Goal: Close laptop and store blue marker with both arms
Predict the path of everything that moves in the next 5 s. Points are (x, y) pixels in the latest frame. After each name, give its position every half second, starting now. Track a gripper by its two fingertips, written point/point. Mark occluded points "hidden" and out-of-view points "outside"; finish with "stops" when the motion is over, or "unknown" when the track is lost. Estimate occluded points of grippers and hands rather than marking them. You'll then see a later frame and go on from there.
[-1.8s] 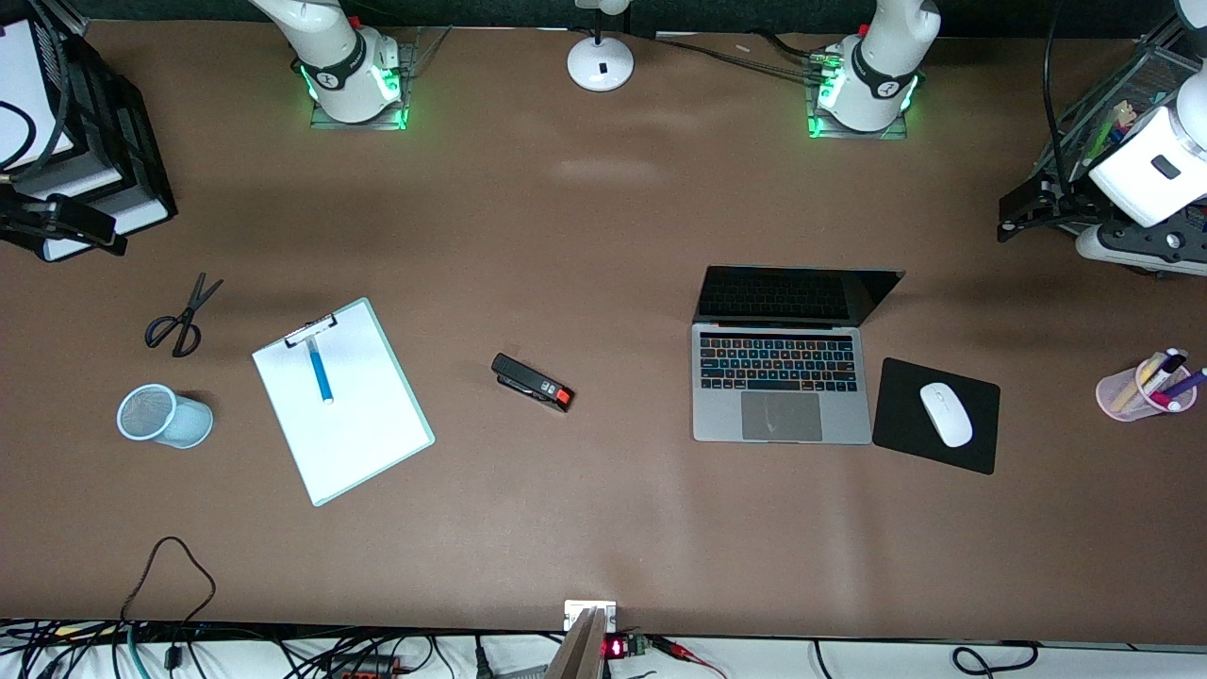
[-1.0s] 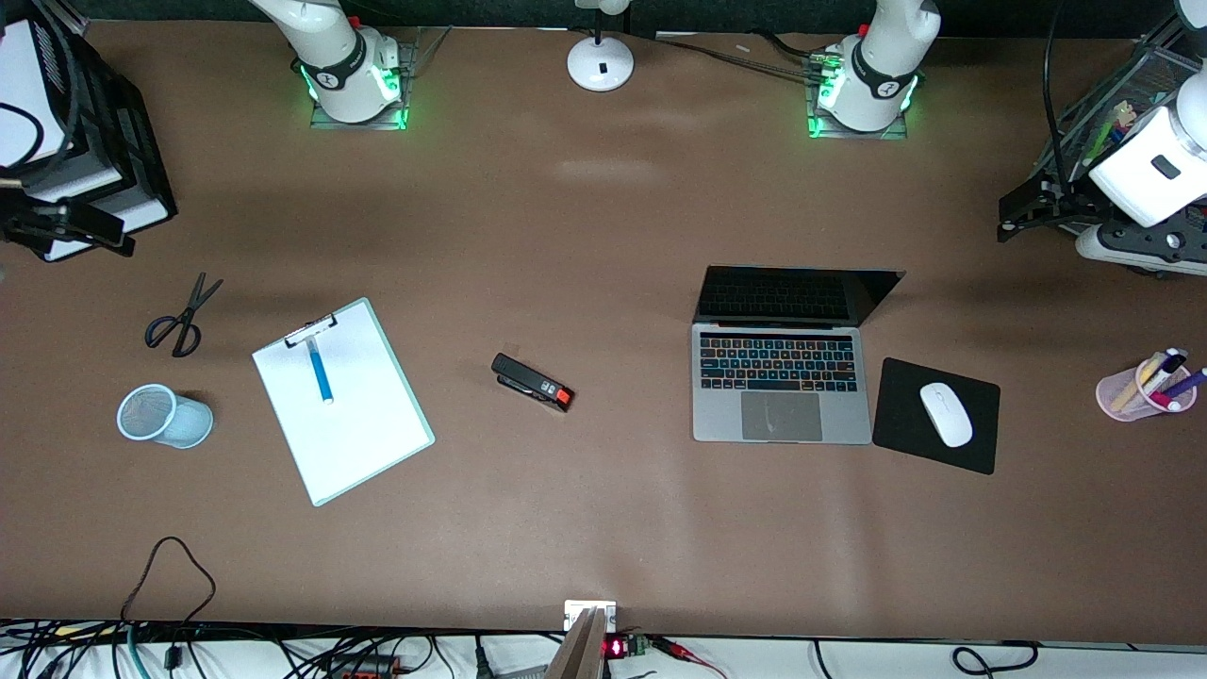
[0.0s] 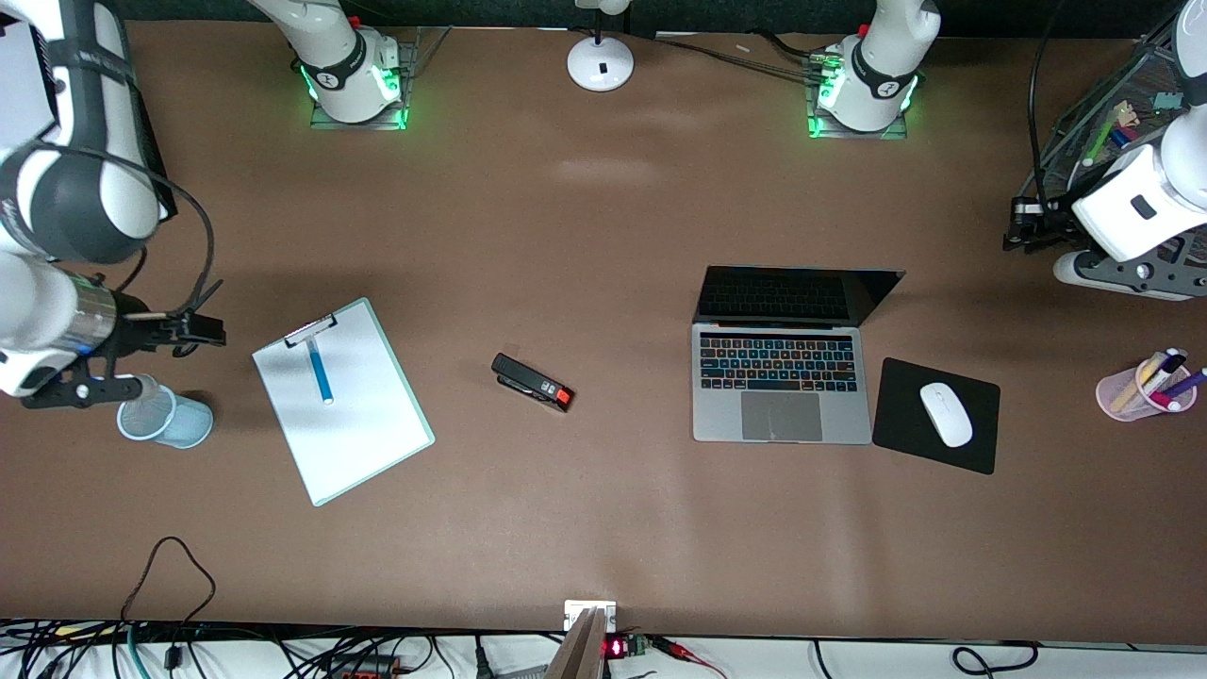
silver laptop: (785, 353) (785, 353) (785, 353) (785, 353) (785, 354) (784, 360) (783, 372) (783, 378) stops
robot's left gripper: (1003, 242)/(1024, 246) (954, 220)/(957, 220) (853, 238)/(855, 238) (821, 249)/(822, 249) (798, 257)/(798, 257) (795, 275)/(796, 275) (799, 304)/(799, 305) (792, 336)/(793, 336) (789, 373)/(789, 373) (782, 399)/(782, 399) (787, 416)/(788, 416)
robot's right gripper: (156, 345)/(220, 340) (213, 374)/(271, 364) (241, 392)/(295, 373) (267, 403)/(317, 383) (285, 401)/(326, 383) (296, 398)/(323, 385) (303, 398)/(330, 385) (307, 396)/(331, 384) stops

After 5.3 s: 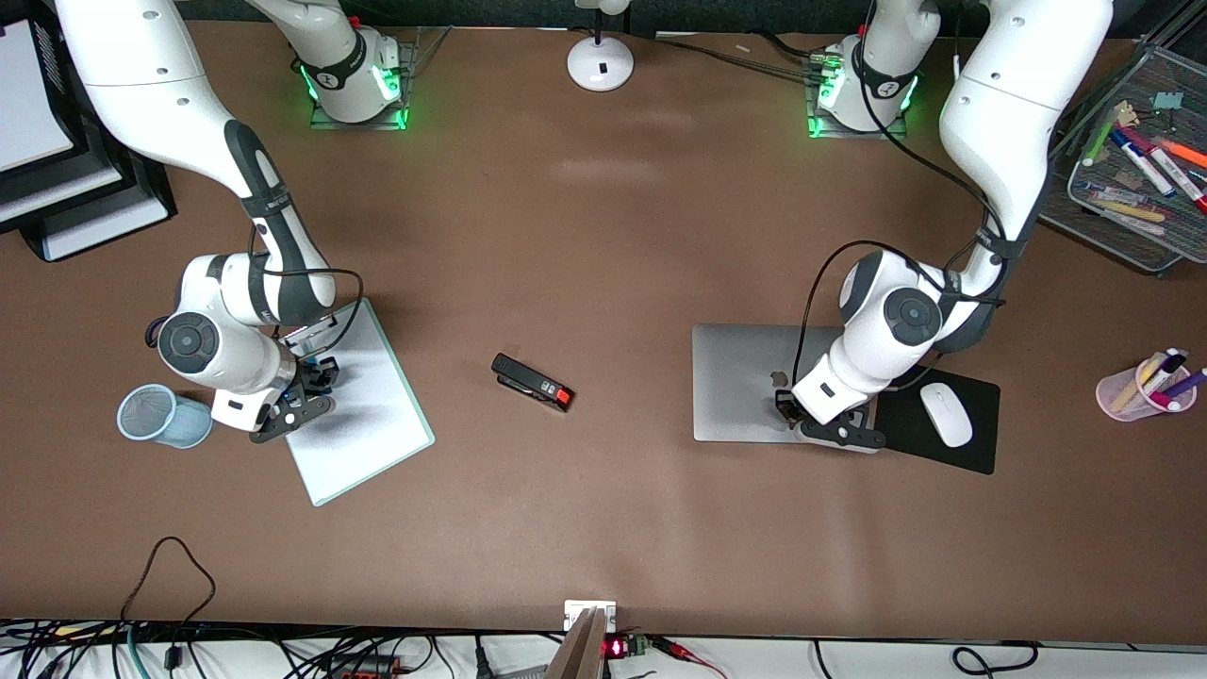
blue marker: (321, 372) (317, 373) (295, 386) (221, 414) (174, 408) (147, 405) (120, 401) (94, 398) (107, 400) (119, 402) (127, 404)
robot's left gripper: (790, 424)/(791, 424) (786, 428)/(787, 428) (786, 429)/(787, 430) (807, 418)/(807, 419) (830, 371)/(856, 375) (838, 313)/(903, 321) (891, 245)/(960, 255) (946, 233)/(1019, 242) (1025, 252)/(1097, 254) (1008, 253)/(1081, 257) (1010, 253)/(1083, 257)
robot's right gripper: (315, 394)/(325, 389) (313, 400)/(322, 396) (292, 417)/(302, 412) (226, 424)/(236, 417) (188, 417)/(197, 407) (166, 416)/(173, 406) (139, 404)/(145, 392) (121, 407)/(128, 396) (119, 418)/(125, 407) (145, 412)/(151, 401) (146, 414)/(151, 404)

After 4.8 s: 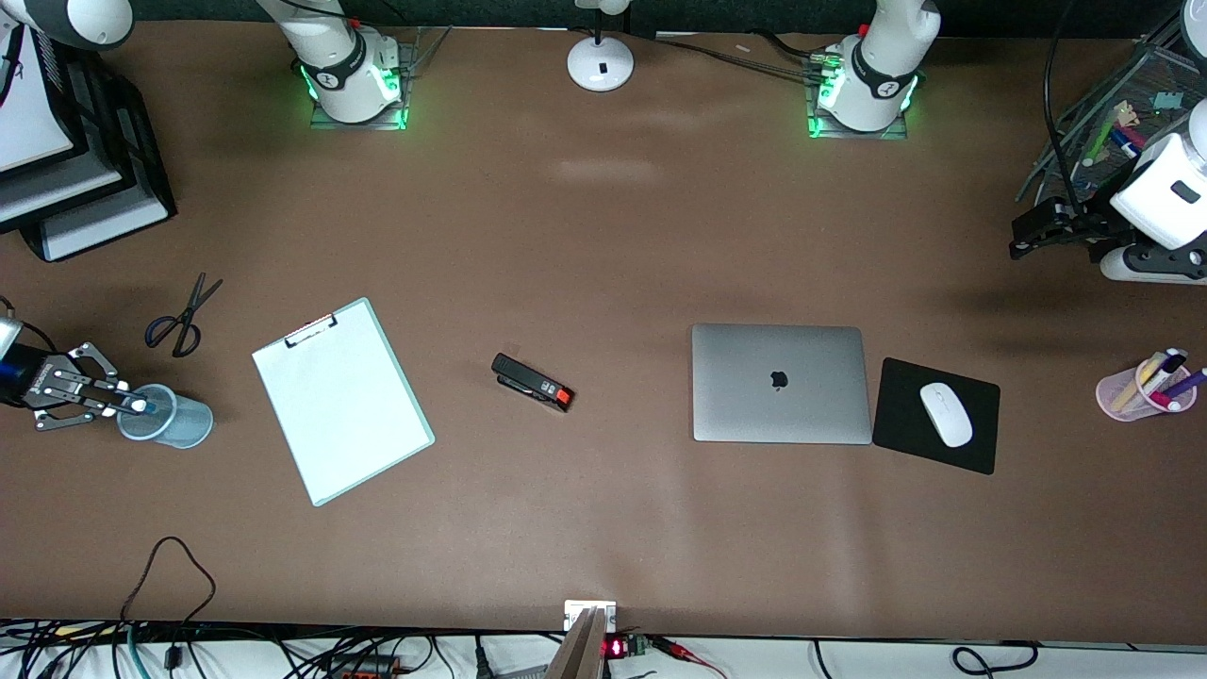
blue marker: (123, 402) (132, 407) (141, 411) (149, 414) (158, 419) stops
robot's right gripper: (144, 412)/(149, 401) (149, 418)/(154, 408) (150, 424)/(155, 415) (163, 423)/(168, 413) (151, 434)/(166, 405) (101, 436)/(129, 381) (64, 406)/(90, 346) (79, 393)/(108, 332) (166, 383)/(206, 331) (184, 362)/(246, 334) (166, 331)/(232, 325)

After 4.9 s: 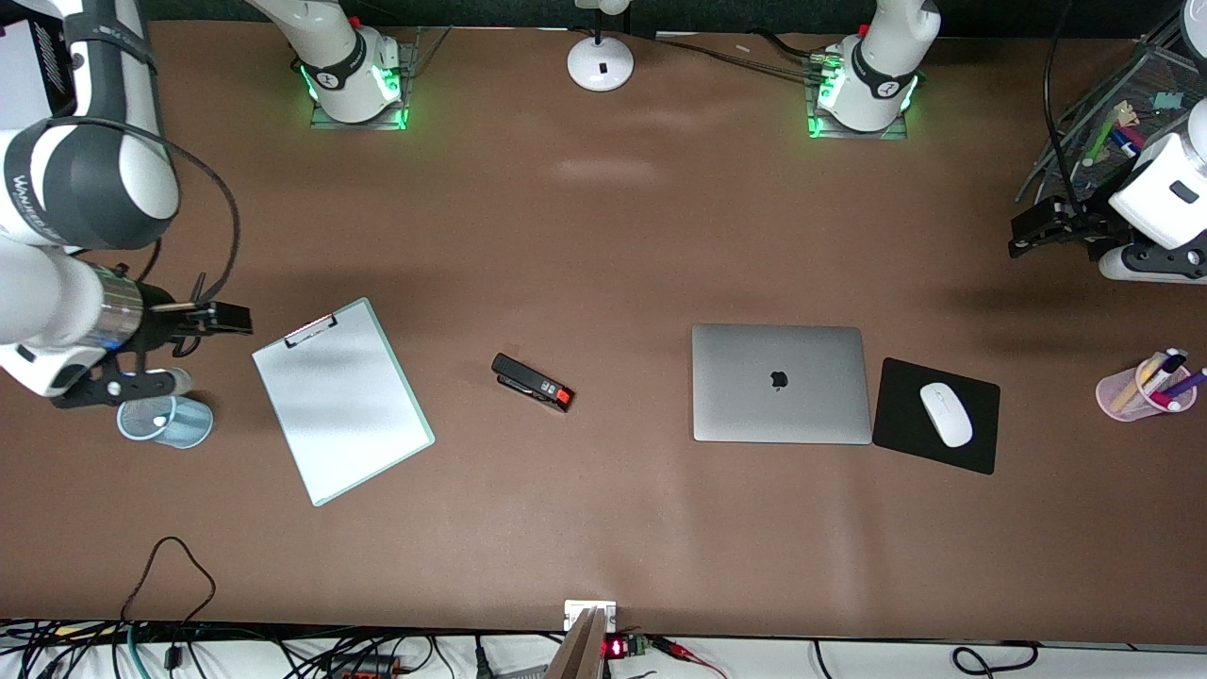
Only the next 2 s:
robot's right gripper: (177, 336)/(243, 328) (52, 293)/(124, 295) (59, 265)/(132, 267) (51, 245)/(125, 249) (53, 240)/(127, 244)

